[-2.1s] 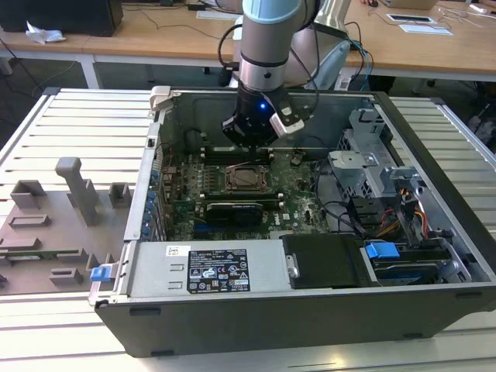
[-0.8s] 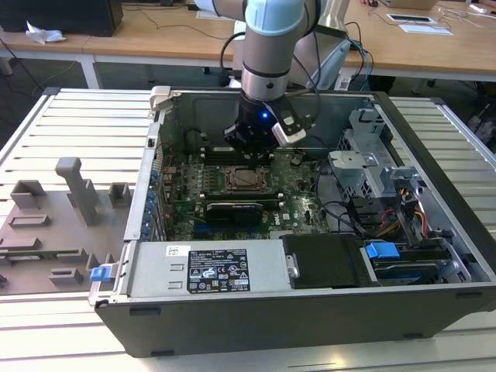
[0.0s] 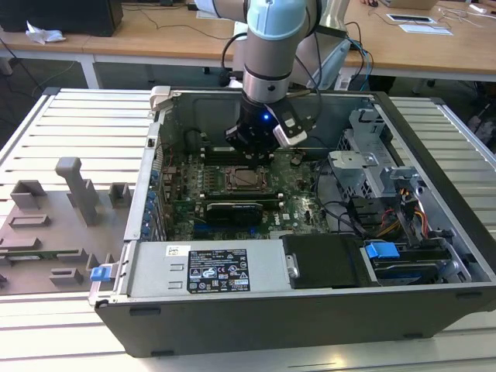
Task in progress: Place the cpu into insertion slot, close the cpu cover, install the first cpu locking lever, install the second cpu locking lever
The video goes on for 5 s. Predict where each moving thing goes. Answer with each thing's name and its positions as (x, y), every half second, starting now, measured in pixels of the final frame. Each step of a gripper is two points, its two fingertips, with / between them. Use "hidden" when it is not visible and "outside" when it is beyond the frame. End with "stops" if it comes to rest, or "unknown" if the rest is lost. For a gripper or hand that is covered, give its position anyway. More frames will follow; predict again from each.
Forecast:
gripper: (254, 166)/(253, 166) (254, 162)/(254, 162) (255, 163)/(254, 163) (255, 169)/(255, 169) (256, 175)/(255, 175) (256, 174)/(256, 174) (256, 169)/(256, 169) (258, 158)/(257, 158) stops

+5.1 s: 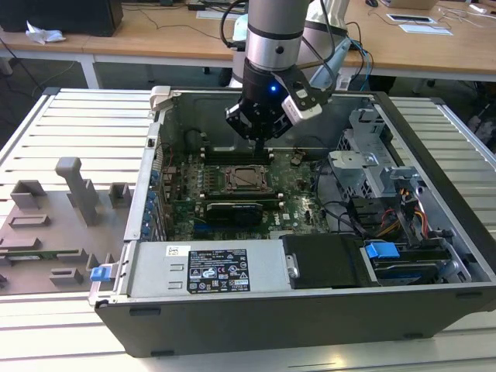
gripper: (258, 154)/(258, 154) (258, 156)/(258, 156) (259, 159)/(259, 159) (259, 163)/(259, 163) (260, 166)/(259, 166) (260, 169)/(260, 169) (260, 172)/(259, 172) (259, 174)/(259, 174) (259, 177)/(259, 177) (259, 178)/(259, 178) (256, 180)/(256, 180)

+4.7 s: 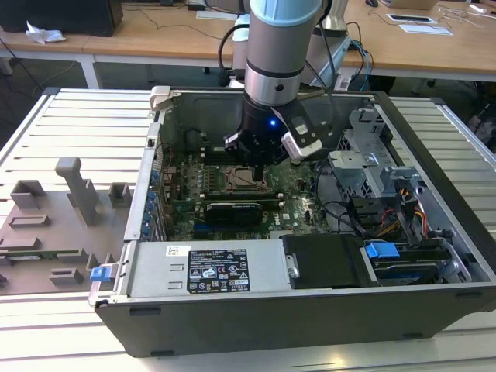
metal cpu locking lever: (249, 183) (249, 183) (249, 183) (248, 185) (247, 188) (246, 191) stops
gripper: (258, 179)/(258, 179) (255, 180)/(255, 180) (255, 184)/(254, 184) (255, 188)/(254, 188) (254, 190)/(254, 190) (254, 191)/(253, 191) (256, 190)/(256, 190) (258, 187)/(258, 187) (251, 188)/(251, 188) (239, 191)/(239, 191) (232, 193)/(231, 193)

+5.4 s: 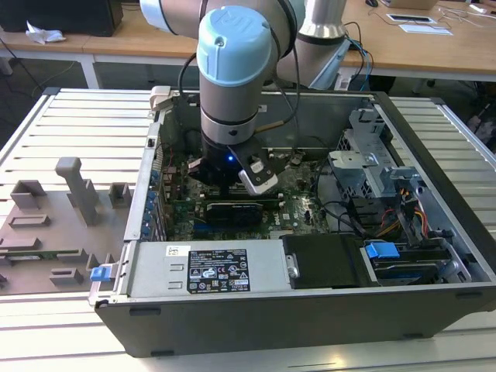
gripper: (225, 193)/(225, 193) (224, 189)/(224, 189) (223, 189)/(223, 189) (224, 182)/(223, 183) (224, 173)/(224, 173) (225, 173)/(225, 173) (226, 171)/(226, 171) (231, 172)/(231, 172) (235, 171)/(235, 171) stops

